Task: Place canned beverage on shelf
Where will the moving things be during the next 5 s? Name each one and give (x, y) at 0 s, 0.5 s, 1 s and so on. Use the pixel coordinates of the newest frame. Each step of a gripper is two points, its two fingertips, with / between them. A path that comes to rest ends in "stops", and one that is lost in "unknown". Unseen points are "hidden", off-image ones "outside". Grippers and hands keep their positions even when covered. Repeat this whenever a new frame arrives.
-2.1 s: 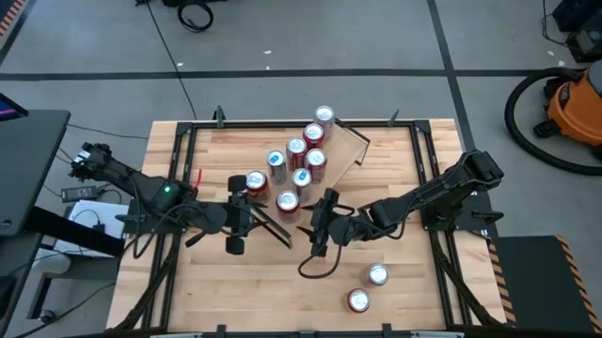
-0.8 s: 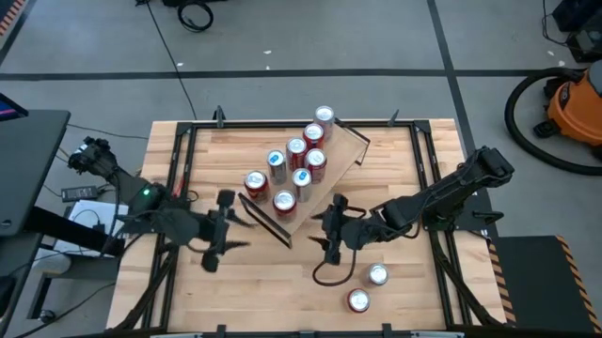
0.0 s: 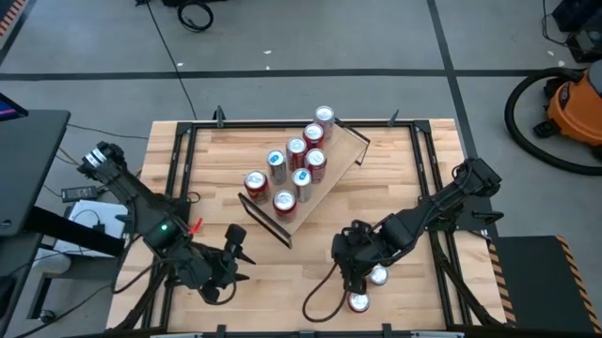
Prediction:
robot's right gripper: (341, 274)/(344, 253) (363, 274)/(378, 256) (368, 280)/(384, 264) (370, 280)/(385, 263) (375, 270)/(383, 251) (364, 248)/(361, 227) (362, 248)/(360, 222) (355, 247)/(368, 226) (359, 245)/(374, 226) (358, 247)/(376, 230) (358, 245)/(369, 229)

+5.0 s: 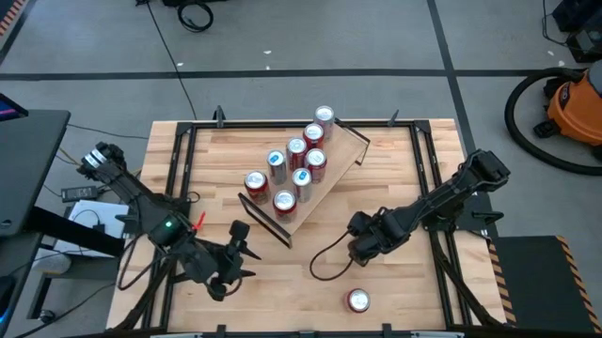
robot's left gripper: (261, 259)/(255, 273) (275, 258)/(270, 273) (271, 254)/(267, 270) (270, 256)/(266, 272) (270, 257)/(265, 273) (268, 258)/(264, 274) (264, 264)/(260, 280) stops
robot's right gripper: (358, 245)/(369, 229) (355, 236)/(365, 219) (357, 225)/(366, 208) (364, 195)/(376, 176) (349, 159)/(361, 142) (340, 145)/(351, 129) (339, 146)/(350, 130) (337, 145)/(348, 128) (340, 142)/(352, 124) (350, 164)/(362, 143) (339, 222)/(348, 198)

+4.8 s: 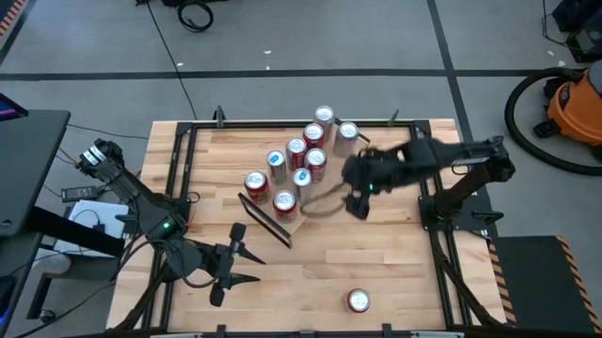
orange-red soda can: (357, 300) (357, 300) hidden hidden hidden hidden hidden hidden (357, 300) (358, 295) (356, 267)
robot's left gripper: (265, 264)/(260, 280) (258, 263)/(252, 278) (254, 258)/(249, 273) (254, 258)/(249, 273) (254, 258)/(249, 273) (256, 256)/(250, 271) (256, 255)/(251, 270) (256, 254)/(251, 269) (258, 249)/(254, 264) stops
robot's right gripper: (342, 198)/(352, 175) (340, 252)/(349, 228) (342, 288)/(347, 262) (342, 305)/(345, 278) (331, 297)/(333, 270) (322, 280)/(322, 251) (329, 294)/(332, 266) (339, 313)/(344, 286) (346, 308)/(354, 284) (348, 305)/(356, 281) (349, 285)/(355, 264)

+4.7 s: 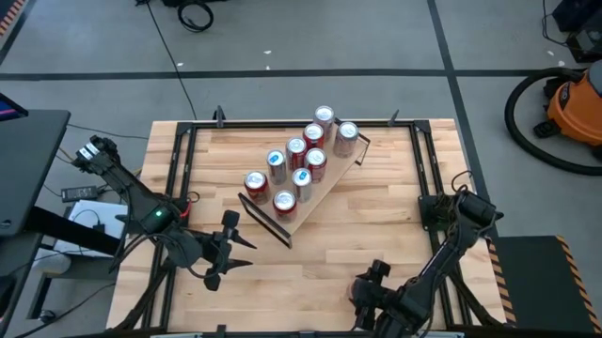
orange-red soda can: (358, 292) (354, 250) (349, 208) (341, 170) (338, 159) (334, 155) stops
robot's left gripper: (257, 248)/(253, 263) (252, 250)/(248, 265) (248, 256)/(243, 271) (248, 256)/(243, 271) (247, 256)/(243, 271) (247, 256)/(243, 271) (248, 256)/(243, 271) (248, 256)/(243, 271) (248, 256)/(243, 271) (249, 254)/(245, 269) (264, 233)/(262, 248)
robot's right gripper: (350, 298)/(357, 276) (348, 273)/(354, 252) (344, 223)/(351, 201) (332, 180)/(340, 160) (327, 164)/(335, 145) (325, 159)/(332, 141) (323, 161)/(332, 141) (323, 154)/(332, 132) (336, 168)/(345, 145) (346, 188)/(356, 166) (343, 180)/(354, 159)

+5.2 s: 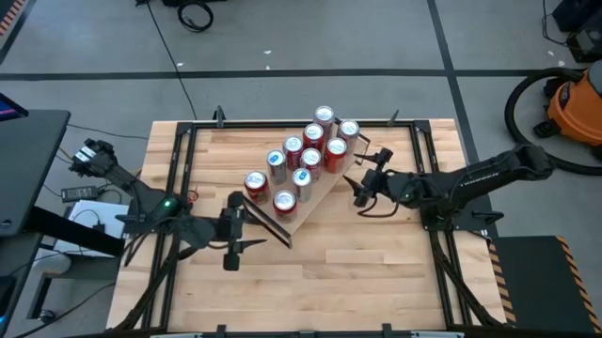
robot's left gripper: (267, 226)/(266, 241) (268, 222)/(268, 238) (268, 223)/(268, 238) (267, 226)/(266, 242) (268, 225)/(267, 241) (266, 178)/(268, 195) (271, 120)/(276, 135) (259, 88)/(266, 97) (271, 103)/(275, 107) (279, 110)/(283, 112) (275, 106)/(281, 105)
robot's right gripper: (343, 174)/(354, 154) (339, 172)/(348, 152) (334, 172)/(343, 152) (338, 167)/(350, 148) (337, 166)/(350, 147) (333, 182)/(342, 158) (344, 146)/(354, 121) (346, 132)/(351, 115) (336, 136)/(342, 127) (332, 134)/(341, 118) (331, 129)/(341, 111)

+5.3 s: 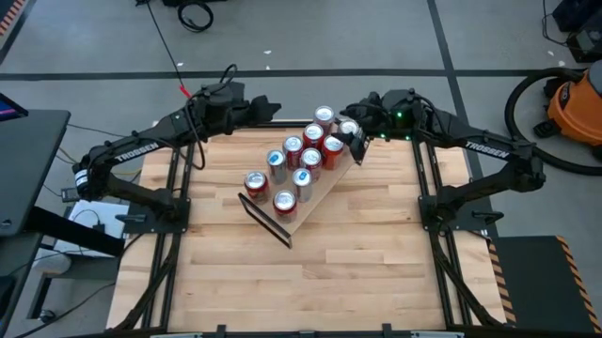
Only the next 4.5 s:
robot's left gripper: (274, 108)/(280, 105) (274, 107)/(282, 105) (278, 115)/(283, 117) (281, 119)/(285, 126) (279, 119)/(283, 126) (271, 114)/(276, 119) stops
robot's right gripper: (330, 134)/(339, 114) (332, 136)/(340, 115) (327, 132)/(336, 115) (315, 123)/(330, 109) (321, 131)/(337, 117) (340, 144)/(352, 126) (339, 146)/(347, 125) (315, 136)/(325, 118) (318, 137)/(327, 117) (320, 135)/(329, 114)

